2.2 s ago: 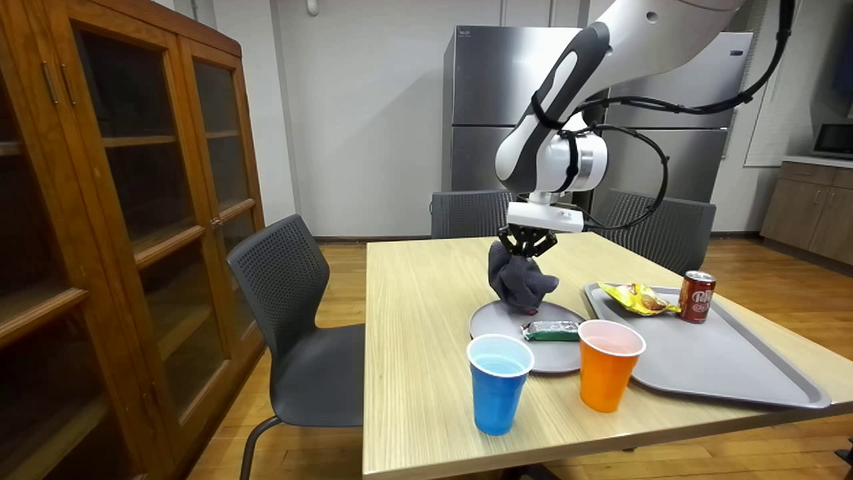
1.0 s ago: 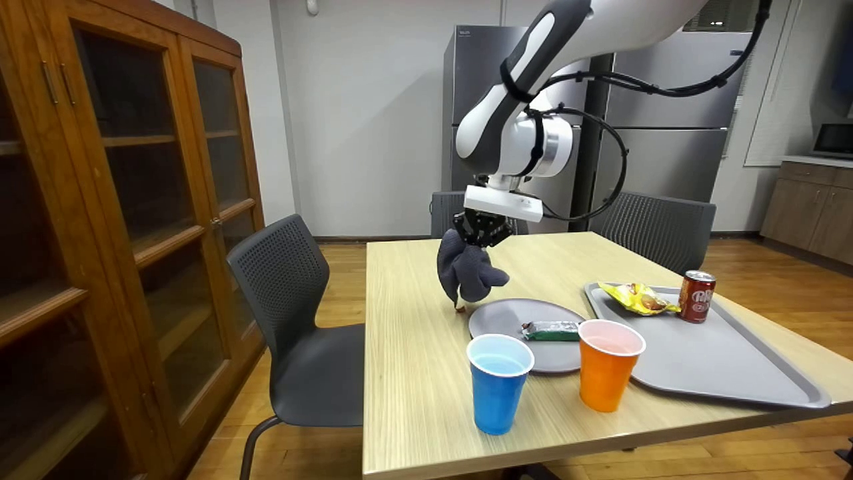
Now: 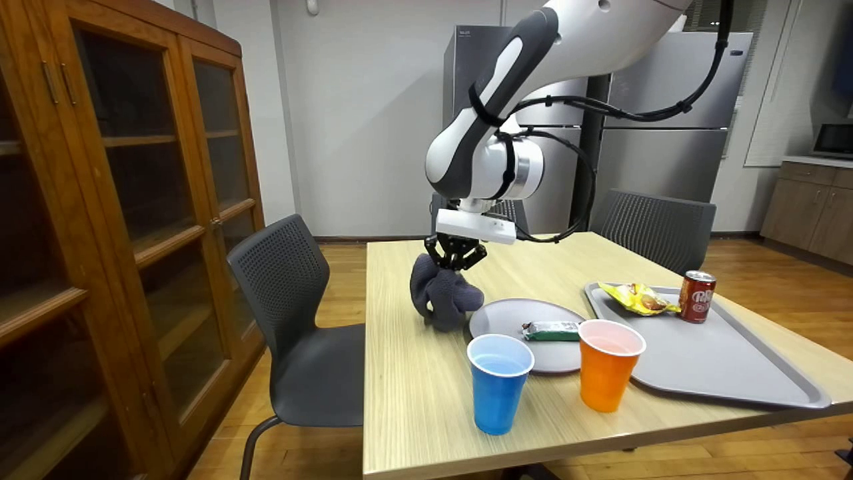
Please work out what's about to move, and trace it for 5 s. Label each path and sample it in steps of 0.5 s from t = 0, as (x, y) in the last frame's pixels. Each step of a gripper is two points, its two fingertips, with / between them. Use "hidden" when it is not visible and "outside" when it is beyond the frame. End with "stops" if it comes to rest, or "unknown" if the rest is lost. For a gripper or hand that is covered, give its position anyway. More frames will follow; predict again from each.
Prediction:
dark gray cloth: (444, 292) (438, 301) (433, 309) stops
gripper: (448, 282)/(445, 282) (448, 286)/(440, 285) (461, 278)/(431, 274) (485, 261)/(446, 255) (520, 263)/(481, 253) (548, 275)/(509, 262) (555, 280)/(515, 267) (559, 287)/(519, 273) (574, 305)/(536, 290) (581, 319)/(545, 303) (573, 324)/(540, 307)

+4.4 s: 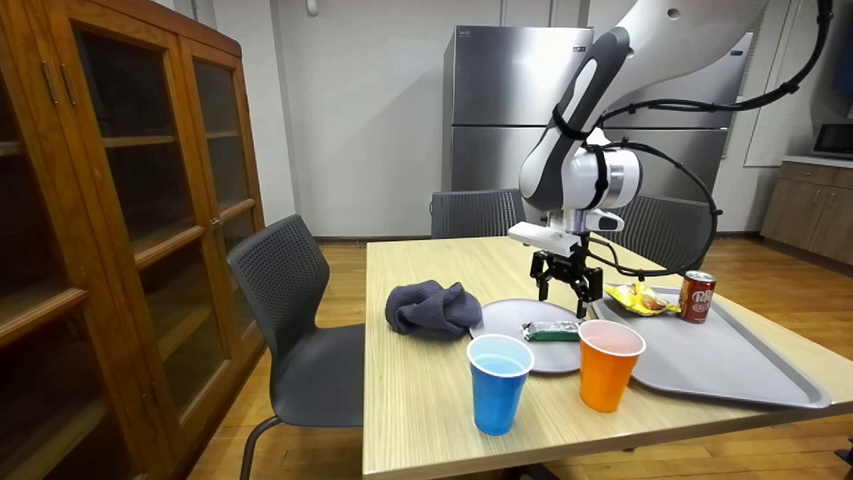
green and silver snack bar: (552, 331) (552, 331) (552, 331) (552, 331) (552, 331) (552, 331) (552, 331) (552, 329) (533, 326) (513, 322) (492, 320)
gripper: (581, 317)/(544, 301) (575, 323)/(541, 306) (569, 330)/(537, 313) (569, 337)/(537, 319) (569, 336)/(536, 319) (569, 337)/(537, 320) (561, 337)/(542, 327) (558, 336)/(545, 329) (552, 328)/(539, 321) (526, 317)/(513, 310) (497, 325)/(483, 318)

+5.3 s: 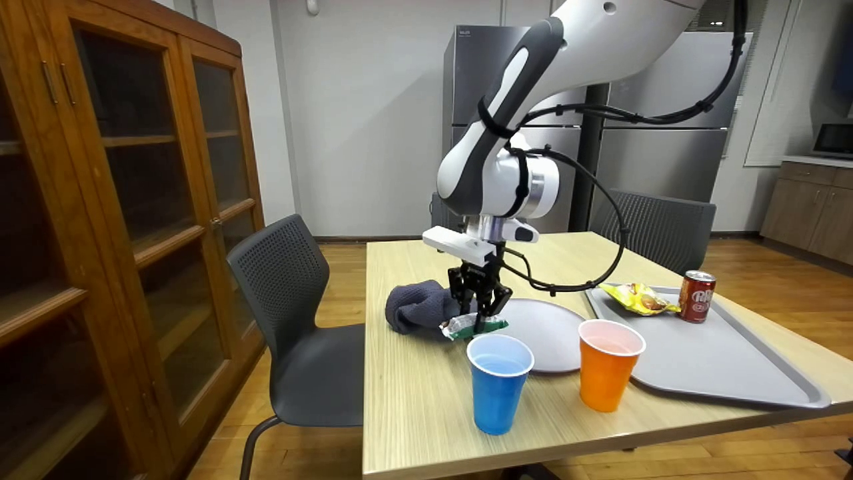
green and silver snack bar: (475, 327) (447, 340) (437, 359) (436, 363) (435, 368) stops
gripper: (479, 331)/(464, 324) (453, 345)/(438, 338) (443, 363)/(427, 356) (443, 368)/(420, 357) (449, 360)/(411, 342) (448, 347)/(410, 330) (461, 318)/(424, 303) (490, 296)/(451, 285) (531, 282)/(491, 274) (560, 266)/(518, 260) (582, 256)/(540, 250)

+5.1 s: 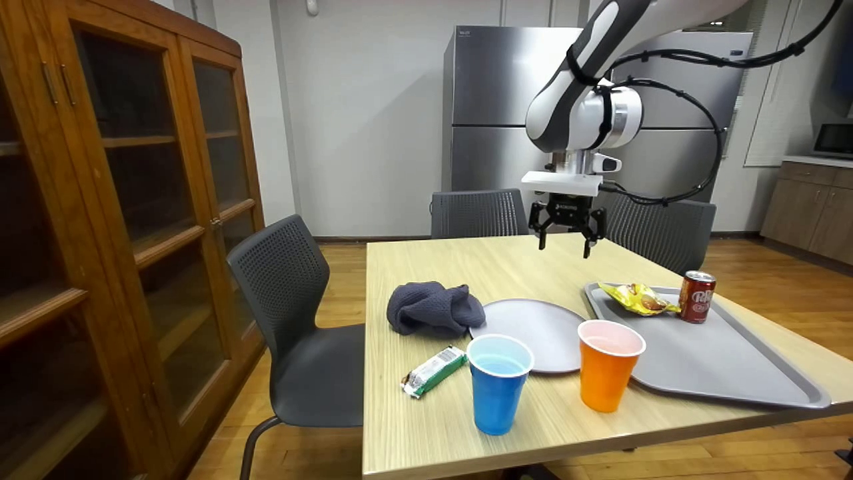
gripper: (585, 257)/(544, 250) (586, 257)/(544, 251) (590, 254)/(549, 247) (613, 248)/(572, 239) (639, 246)/(596, 238) (669, 243)/(625, 236) (691, 247)/(646, 239) (707, 254)/(661, 245) (721, 264)/(674, 255) (725, 275)/(678, 265) (724, 281)/(677, 272)

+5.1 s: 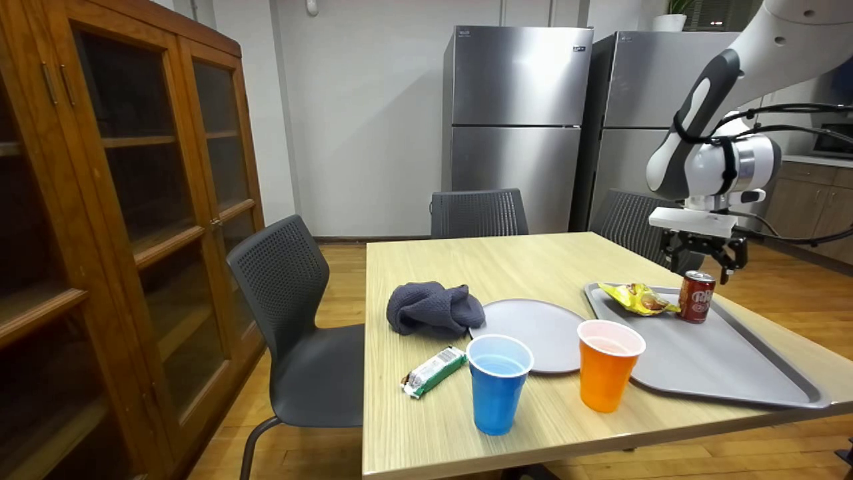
red Dr Pepper can: (696, 297) (696, 297) (696, 297) (696, 297) (696, 297) (696, 295) (697, 289) (693, 271) (685, 264) (664, 265) (643, 273)
gripper: (724, 282)/(677, 273) (720, 285)/(675, 275) (720, 286)/(674, 276) (722, 296)/(676, 286) (718, 296)/(679, 288) (713, 297)/(682, 290) (715, 289)/(684, 283) (714, 269)/(683, 264) (704, 264)/(672, 259) (681, 265)/(650, 261) (663, 271)/(631, 268)

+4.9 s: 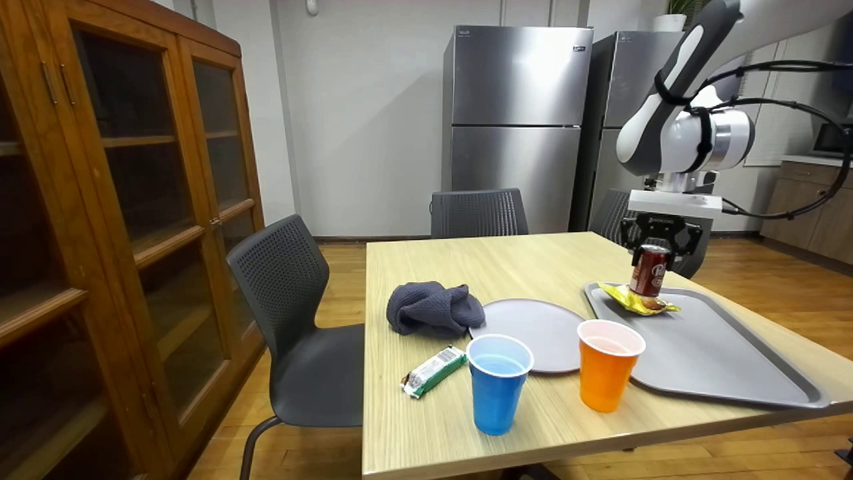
red Dr Pepper can: (649, 271) (627, 278) (607, 284) (587, 289) (568, 295) (554, 299) (550, 307) (553, 312) stops
gripper: (668, 270)/(636, 266) (645, 277)/(614, 273) (624, 286)/(593, 284) (603, 290)/(573, 288) (584, 292)/(555, 291) (569, 295)/(540, 294) (567, 303)/(538, 302) (568, 305)/(540, 306) (572, 311)/(543, 311) (584, 291)/(541, 292) (604, 272)/(560, 274)

